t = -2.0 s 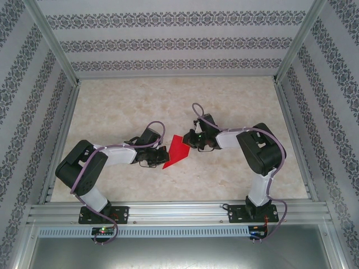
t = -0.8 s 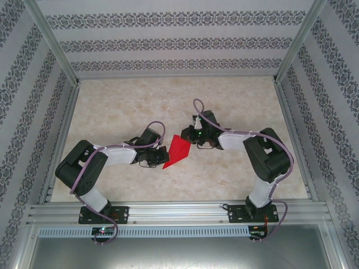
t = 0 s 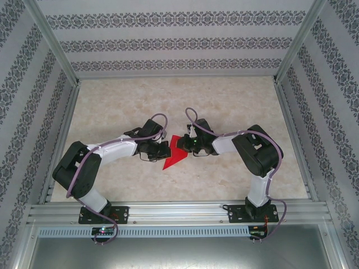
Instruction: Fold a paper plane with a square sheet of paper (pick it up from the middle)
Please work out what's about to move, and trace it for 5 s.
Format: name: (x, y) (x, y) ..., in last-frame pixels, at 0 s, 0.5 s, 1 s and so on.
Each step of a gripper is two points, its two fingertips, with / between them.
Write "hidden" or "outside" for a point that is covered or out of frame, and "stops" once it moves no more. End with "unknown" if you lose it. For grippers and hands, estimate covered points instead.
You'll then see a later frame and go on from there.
robot's left gripper: (170, 157)/(170, 156) (174, 156)/(175, 156) (173, 158)/(174, 158) (168, 164)/(168, 163) (164, 168)/(164, 167) (159, 171)/(160, 171) (161, 160)/(162, 160) (166, 163)/(167, 162) stops
robot's right gripper: (177, 146)/(178, 146) (177, 146)/(178, 146) (177, 146)/(177, 146) (176, 146)/(177, 146) (176, 146)/(176, 146) (176, 146)/(176, 146) (176, 146)/(177, 146) (175, 145)/(176, 146) (171, 153)/(171, 153) (171, 154)/(171, 154) (181, 140)/(181, 140)

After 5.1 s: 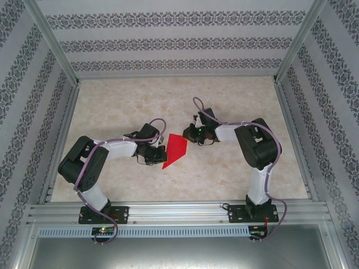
robot's left gripper: (166, 162)/(166, 161) (166, 162)/(166, 162) (166, 162)/(166, 161) (165, 162)/(165, 162) (169, 161)/(169, 161) (163, 169)/(164, 169) (154, 162)/(156, 162) (156, 155)/(161, 155) (157, 154)/(163, 154) (157, 155)/(163, 154) (160, 154)/(167, 153)
robot's right gripper: (183, 137)/(184, 137) (189, 131)/(190, 131) (171, 143)/(172, 143) (171, 148)/(172, 148) (171, 148)/(172, 148) (171, 148)/(171, 148) (171, 149)/(172, 149) (185, 150)/(190, 151) (188, 152)/(193, 155) (187, 152)/(192, 155) (185, 154)/(190, 157)

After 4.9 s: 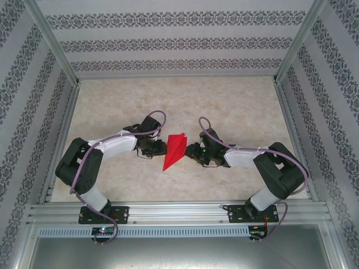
robot's right gripper: (186, 153)/(191, 156) (183, 153)/(187, 156) (182, 152)/(187, 156) (180, 149)/(184, 154) (182, 149)/(187, 153) (180, 151)/(185, 155) (181, 151)/(187, 154) (181, 152)/(186, 155) (177, 148)/(182, 152) stops

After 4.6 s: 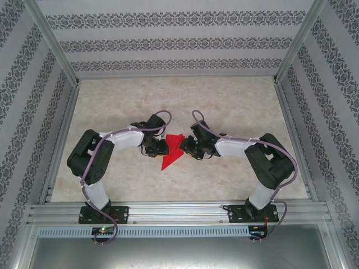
red folded paper: (173, 150) (173, 150) (173, 150) (173, 149) (172, 148) (176, 147) (182, 140) (184, 140) (180, 148) (176, 155) (176, 155)
robot's left gripper: (163, 156)/(167, 155) (164, 155)/(168, 155) (164, 156)/(168, 155) (165, 156)/(168, 155) (169, 159)/(172, 159) (169, 160)/(172, 159) (164, 156)/(168, 155) (146, 148)/(151, 147) (123, 149)/(130, 145) (118, 151)/(126, 146) (127, 153)/(135, 149)
robot's right gripper: (181, 149)/(187, 152) (179, 149)/(184, 152) (179, 149)/(184, 152) (178, 148)/(183, 152) (171, 144)/(176, 148) (173, 146)/(176, 149) (175, 146)/(176, 147) (195, 132)/(196, 132) (190, 144)/(191, 143) (162, 158)/(174, 154) (174, 150)/(178, 151)

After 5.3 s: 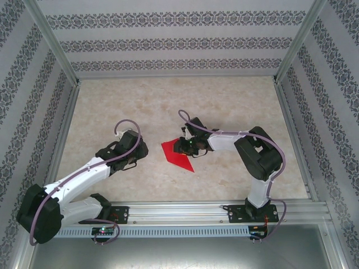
robot's left gripper: (136, 151)/(144, 148) (145, 152)/(153, 149) (155, 153)/(163, 151) (158, 156)/(166, 153) (160, 156)/(168, 152) (163, 156)/(171, 153) (165, 156)/(171, 152) (168, 151)/(173, 148) (172, 147)/(176, 144) (174, 145)/(177, 144) (170, 148)/(172, 147)
robot's right gripper: (175, 151)/(179, 152) (175, 147)/(178, 151) (180, 147)/(183, 148) (182, 157)/(183, 157) (184, 159)/(184, 160) stops

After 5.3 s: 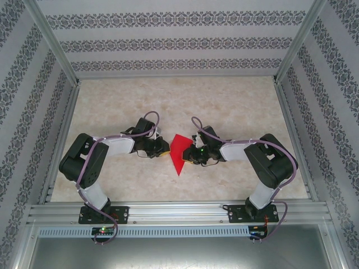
robot's left gripper: (168, 152)/(170, 151) (169, 151)/(170, 150) (163, 144)/(164, 143) (158, 144)/(160, 143) (155, 144)/(159, 142) (156, 148)/(160, 146) (157, 151)/(162, 148) (158, 151)/(165, 148) (161, 149)/(167, 146) (164, 148)/(170, 145) (168, 147)/(170, 146)
robot's right gripper: (183, 158)/(185, 159) (185, 157)/(187, 158) (188, 148)/(191, 149) (186, 146)/(189, 147) (174, 146)/(178, 146) (177, 151)/(180, 151) (179, 156)/(182, 157) stops

